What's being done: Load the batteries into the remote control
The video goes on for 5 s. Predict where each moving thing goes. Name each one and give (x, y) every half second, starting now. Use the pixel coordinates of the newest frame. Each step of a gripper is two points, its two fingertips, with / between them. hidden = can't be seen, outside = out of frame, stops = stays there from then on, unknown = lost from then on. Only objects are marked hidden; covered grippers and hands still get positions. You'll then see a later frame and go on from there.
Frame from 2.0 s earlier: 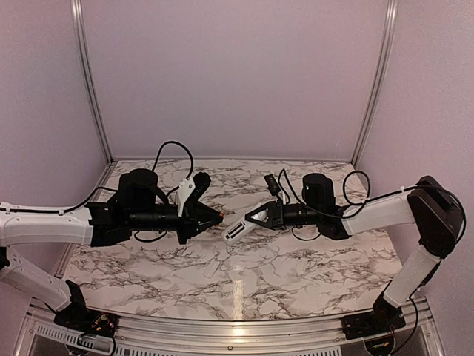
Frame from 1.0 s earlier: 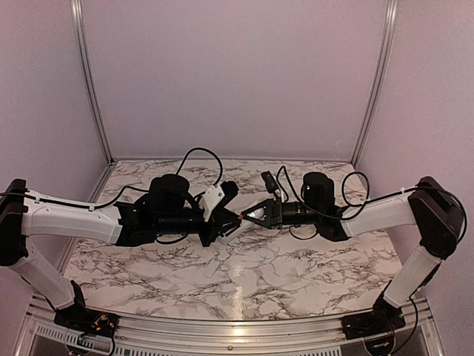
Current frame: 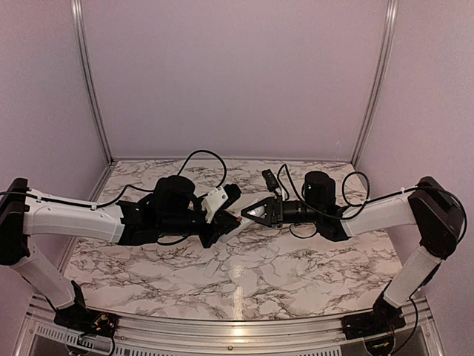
white remote control: (240, 221) (241, 221) (242, 222) (242, 222) (243, 225) (242, 239) (239, 251) (237, 258) stops
orange battery: (236, 221) (237, 223) (237, 225) (237, 225) (236, 230) (237, 248) (234, 261) (231, 266) (229, 269) stops
robot's left gripper: (236, 221)/(238, 224) (235, 224)/(237, 227) (234, 224)/(237, 229) (233, 223)/(238, 232) (231, 221)/(238, 235) (222, 216)/(224, 235) (226, 244)/(223, 260) (232, 251)/(229, 266) (237, 255)/(234, 268) (235, 261)/(233, 269) (235, 264)/(234, 269)
robot's right gripper: (242, 213)/(243, 214) (244, 213)/(245, 214) (244, 213)/(245, 215) (244, 213)/(246, 214) (244, 216)/(245, 218) (244, 232)/(245, 233) (238, 244)/(238, 245) (234, 249)/(235, 250) (233, 251)/(233, 251) stops

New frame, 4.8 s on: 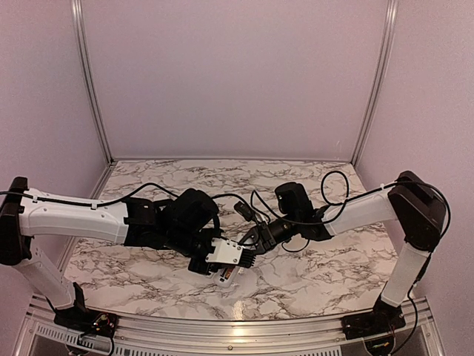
white remote control: (236, 260) (236, 261) (236, 262) (236, 263) (235, 260) (233, 252) (235, 243) (240, 225) (244, 213) (245, 208) (245, 208)
orange battery: (229, 271) (230, 273) (231, 274) (232, 275) hidden hidden (233, 251) (234, 235) (236, 221) (237, 216) (236, 215)
robot's left gripper: (235, 263)/(234, 268) (236, 266)/(234, 270) (237, 266)/(235, 270) (237, 267)/(236, 270) (233, 268)/(232, 271) (231, 263)/(230, 271) (213, 212)/(224, 252) (207, 206)/(226, 217) (213, 218)/(231, 213) (219, 220)/(236, 209) (226, 218)/(242, 208)
robot's right gripper: (233, 253)/(233, 253) (234, 255)/(234, 255) (235, 254)/(235, 255) (236, 254)/(236, 255) (237, 250)/(238, 251) (238, 248)/(238, 249) (237, 238)/(238, 238) (240, 217)/(241, 217) (247, 206)/(249, 206) (247, 199)/(249, 200) (246, 201)/(248, 202)

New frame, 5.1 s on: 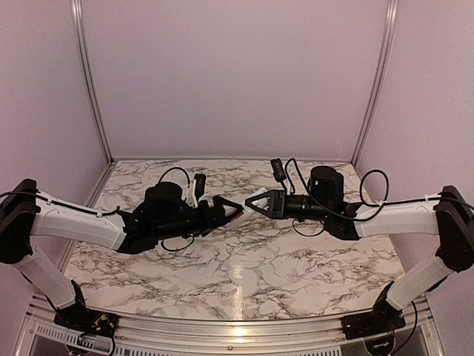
white remote control: (245, 208) (245, 208) (245, 208) (248, 207) (253, 206) (260, 212) (260, 219) (258, 222) (256, 222) (255, 220) (256, 218)
orange battery: (236, 216) (236, 216) (236, 215) (240, 213) (244, 213) (252, 219) (252, 227) (250, 230) (249, 230) (248, 228) (250, 226)
black and green battery: hidden hidden hidden hidden hidden (136, 225) (136, 225) (136, 225) (136, 225) (137, 225) (149, 223)
robot's left gripper: (226, 219)/(242, 209) (228, 219)/(243, 210) (228, 218)/(241, 211) (229, 217)/(241, 211) (221, 210)/(239, 206) (169, 182)/(194, 181) (133, 199)/(157, 208) (125, 210)/(144, 218) (130, 221)/(141, 226) (135, 224)/(139, 226) (144, 227)/(145, 227)
robot's right gripper: (246, 202)/(248, 202) (246, 202)/(248, 203) (246, 202)/(248, 202) (249, 200)/(251, 201) (254, 198)/(255, 199) (266, 203)/(267, 204) (262, 213)/(263, 214) (261, 214)/(261, 215) (259, 216)/(259, 216) (258, 213)/(258, 214) (258, 211)/(259, 212)

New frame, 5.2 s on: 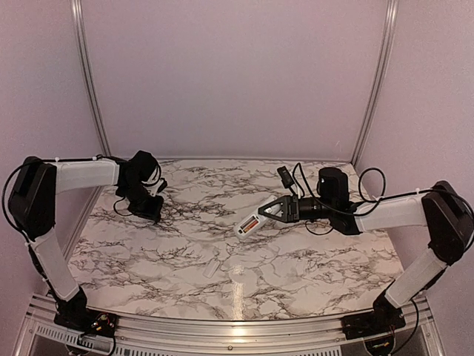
white remote control: (256, 217) (261, 214) (264, 212) (266, 213) (266, 213) (266, 214) (265, 217) (264, 222) (265, 222) stops
orange battery: (250, 225) (255, 222) (258, 221) (258, 221) (258, 221) (259, 222) (259, 226) (258, 231) stops
black and green battery: (156, 222) (177, 220) (181, 237) (181, 253) (184, 258) (186, 256) (186, 256) (186, 256) (187, 257) (190, 260) (200, 259)
robot's left gripper: (158, 219)/(159, 220) (182, 216)/(184, 215) (178, 236)/(180, 234) (179, 257)/(181, 255) (180, 261)/(186, 255) (176, 215)/(202, 207) (175, 212)/(187, 241) (181, 230)/(183, 254) (183, 245)/(182, 265) (187, 260)/(187, 268) (194, 265)/(194, 268)
robot's right gripper: (260, 210)/(261, 211) (264, 207)/(265, 207) (268, 204)/(269, 204) (269, 206)/(270, 206) (269, 206)/(270, 206) (269, 206)/(270, 206) (269, 210)/(270, 210) (268, 216)/(269, 216) (268, 217)/(268, 216) (270, 216)/(271, 216) (268, 221)/(269, 221)

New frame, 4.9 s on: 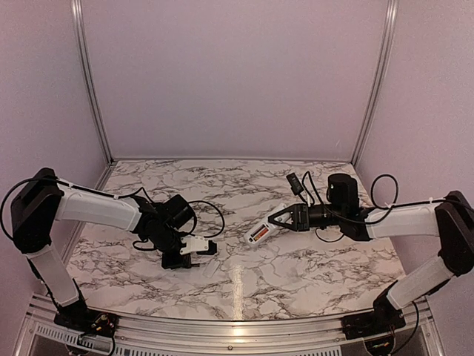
white remote control: (267, 225) (264, 230) (256, 231) (253, 228) (252, 228) (251, 227) (251, 227) (252, 227) (254, 227) stops
orange battery: (261, 234) (257, 239) (248, 240) (246, 237) (245, 236) (244, 235) (244, 235) (244, 234) (246, 234) (247, 237) (249, 237)
black and green battery: (193, 265) (220, 240) (239, 230) (242, 235) (243, 234) (242, 233) hidden (242, 232) (244, 232) stops
robot's left gripper: (190, 265)/(190, 267) (216, 242)/(217, 244) (235, 238)/(237, 240) (235, 246)/(236, 247) (235, 242)/(237, 243) (233, 239)/(235, 240) (234, 233)/(239, 238) (230, 227)/(238, 235) (235, 228)/(240, 233) (238, 228)/(238, 228) (229, 208)/(244, 221)
robot's right gripper: (270, 219)/(270, 219) (265, 224)/(266, 225) (256, 227)/(257, 228) (254, 224)/(255, 225) (253, 223)/(255, 224) (252, 223)/(254, 225) (251, 222)/(253, 224) (253, 222)/(254, 225) (256, 222)/(256, 225) (258, 225)/(257, 228) (258, 226)/(257, 230)

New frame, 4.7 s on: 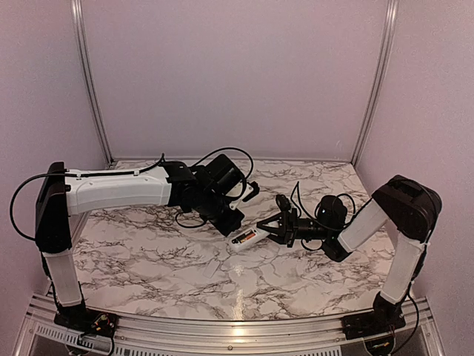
white remote control: (254, 231) (257, 230) (253, 234) (250, 238) (250, 239) (249, 240) stops
orange battery: (247, 237) (251, 236) (247, 242) (243, 246) hidden (241, 249) (241, 250) (241, 250) (241, 251) hidden hidden
robot's left gripper: (236, 225)/(239, 227) (207, 180)/(232, 198) (223, 233)/(224, 252) (229, 250)/(228, 259) (231, 248)/(230, 257) (231, 246)/(231, 253) (233, 247)/(233, 252) (235, 248)/(234, 256) (233, 245)/(231, 254) (233, 250)/(232, 256) (234, 252)/(233, 257)
robot's right gripper: (258, 225)/(257, 229) (260, 224)/(259, 228) (257, 227)/(256, 230) (252, 230)/(251, 234) (252, 231)/(251, 234) (251, 231)/(251, 234) stops

